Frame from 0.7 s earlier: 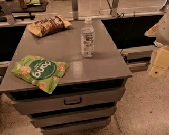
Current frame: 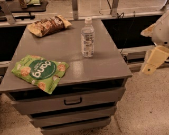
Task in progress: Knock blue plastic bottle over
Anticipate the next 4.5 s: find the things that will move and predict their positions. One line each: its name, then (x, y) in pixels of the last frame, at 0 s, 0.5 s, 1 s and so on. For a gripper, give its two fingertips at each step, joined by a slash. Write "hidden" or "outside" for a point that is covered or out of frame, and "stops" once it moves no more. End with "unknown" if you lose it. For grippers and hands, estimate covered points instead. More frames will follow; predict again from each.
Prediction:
clear plastic water bottle: (88, 39) (88, 39) (88, 39) (88, 39) (88, 39) (78, 40) (68, 41) stops
robot gripper: (142, 75)/(141, 33) (125, 67)/(128, 32) (109, 59)/(115, 30) (97, 57)/(103, 31) (87, 55)/(92, 31) (81, 49)/(87, 26) (76, 44)/(82, 21) (78, 44)/(85, 21) (82, 46)/(89, 22) (92, 45)/(97, 21)

